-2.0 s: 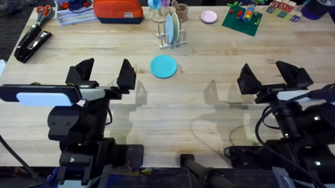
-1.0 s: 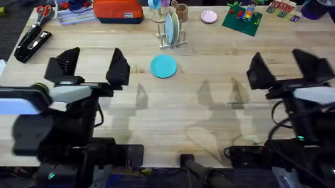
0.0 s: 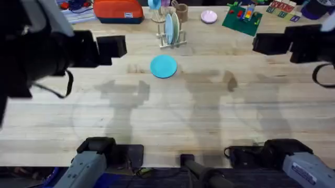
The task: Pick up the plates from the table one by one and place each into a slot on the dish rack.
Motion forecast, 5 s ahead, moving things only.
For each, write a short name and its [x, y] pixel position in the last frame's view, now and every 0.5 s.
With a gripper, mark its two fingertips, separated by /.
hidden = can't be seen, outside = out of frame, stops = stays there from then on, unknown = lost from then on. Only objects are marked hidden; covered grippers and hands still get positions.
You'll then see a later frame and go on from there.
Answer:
robot's left gripper: [80, 41]/[115, 41] [93, 47]/[124, 47] [111, 48]/[111, 48] [128, 34]/[128, 34] [145, 41]/[145, 41] [151, 51]/[151, 51] [154, 62]/[154, 62] [156, 64]/[156, 64] stops
robot's right gripper: [258, 40]/[291, 39] [246, 41]/[276, 39] [246, 41]/[276, 39] [246, 41]/[276, 39] [246, 41]/[276, 39] [246, 41]/[276, 39] [246, 41]/[276, 39] [246, 41]/[276, 39] [246, 41]/[276, 39] [246, 41]/[276, 39] [244, 40]/[272, 39]

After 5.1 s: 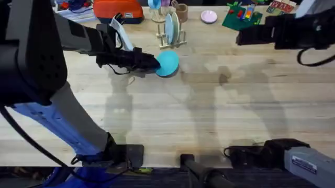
turquoise plate: [166, 64] [166, 64] [166, 64] [166, 64] [166, 64] [166, 63] [170, 62] [192, 54] [214, 45] [226, 41] [228, 40]
robot's left gripper: [159, 65]/[159, 65] [159, 65]/[159, 65] [159, 65]/[159, 65] [159, 65]/[159, 65] [159, 65]/[159, 65] [159, 65]/[159, 65] [155, 67]/[155, 67] [144, 58]/[144, 58] [129, 48]/[129, 48] [115, 55]/[127, 56] [107, 54]/[136, 56]
robot's right gripper: [240, 41]/[266, 40] [212, 42]/[230, 46] [178, 54]/[194, 56] [163, 62]/[179, 63] [165, 61]/[177, 62] [172, 61]/[172, 61] [173, 61]/[173, 61] [195, 47]/[195, 47] [223, 44]/[223, 44] [235, 37]/[235, 37] [236, 39]/[236, 39]

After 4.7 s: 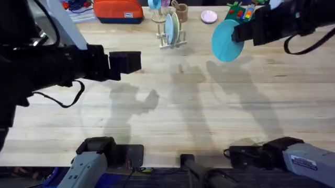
turquoise plate: [228, 41] [228, 40] [227, 10] [211, 0] [199, 0] [191, 2] [185, 3] [184, 1] [188, 0] [188, 3] [185, 8]
robot's right gripper: [236, 38]/[236, 38] [236, 37]/[236, 37] [235, 3]/[235, 3] outside outside outside outside outside outside outside [189, 2]/[189, 2]

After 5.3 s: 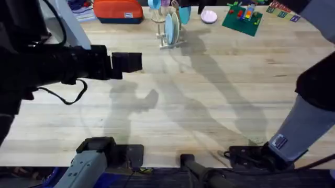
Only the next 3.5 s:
turquoise plate: [184, 8] [183, 18] [181, 27] stops
robot's right gripper: [189, 2]/[189, 2] [187, 13]/[187, 13] [184, 21]/[184, 21] [183, 22]/[185, 22] [182, 22]/[186, 21] [187, 3]/[193, 2] [187, 10]/outside [201, 10]/outside

